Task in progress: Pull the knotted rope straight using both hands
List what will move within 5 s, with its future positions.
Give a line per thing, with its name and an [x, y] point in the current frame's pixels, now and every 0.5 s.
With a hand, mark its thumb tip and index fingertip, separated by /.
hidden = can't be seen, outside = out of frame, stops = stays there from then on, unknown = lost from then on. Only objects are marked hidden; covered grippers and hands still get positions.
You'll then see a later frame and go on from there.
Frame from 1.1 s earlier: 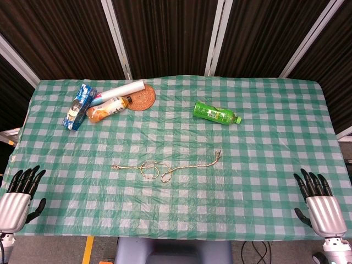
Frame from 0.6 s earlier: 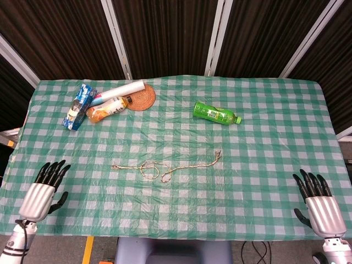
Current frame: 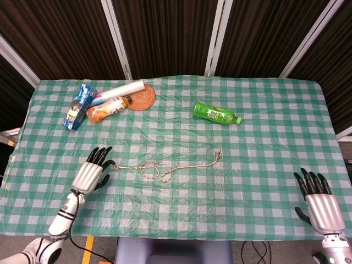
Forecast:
left robot hand: [108, 175]/[115, 164] [119, 172]/[123, 164] [119, 170]/[122, 165] [116, 169]/[118, 166] [113, 170]/[115, 167] [111, 171]/[112, 169] [109, 171]/[111, 168] [108, 171]/[110, 168] [107, 170]/[109, 167] [106, 170]/[107, 167] [99, 169]/[101, 166]
right robot hand: [296, 207]/[295, 173] [298, 207]/[296, 173] [298, 207]/[297, 172] [290, 200]/[287, 168] [277, 188]/[270, 162] [242, 170]/[236, 155] [223, 161]/[218, 151] [216, 159]/[211, 152] [214, 159]/[209, 153] [216, 157]/[213, 153] [234, 156]/[231, 150]

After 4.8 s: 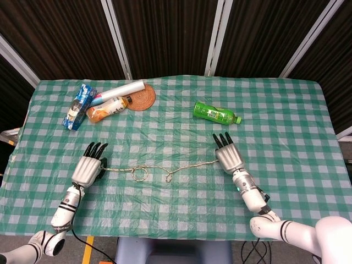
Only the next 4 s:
beige twisted rope: [162, 168] [173, 163] [181, 167] [185, 166] [187, 167] [187, 169] [190, 168] stops
left robot hand: [104, 169]/[105, 166] [92, 168]/[94, 166] [88, 169]/[90, 166] [87, 169]/[89, 166] [88, 169]/[90, 166] [91, 171]/[92, 168] [92, 174]/[100, 151] [70, 185]/[73, 159] [57, 193]/[57, 164]
right robot hand: [220, 157]/[217, 152] [255, 154]/[252, 147] [276, 157]/[273, 151] [284, 160]/[282, 154] [287, 162]/[285, 155] [285, 164]/[283, 157] [288, 168]/[282, 147] [298, 183]/[298, 154] [305, 191]/[307, 159]

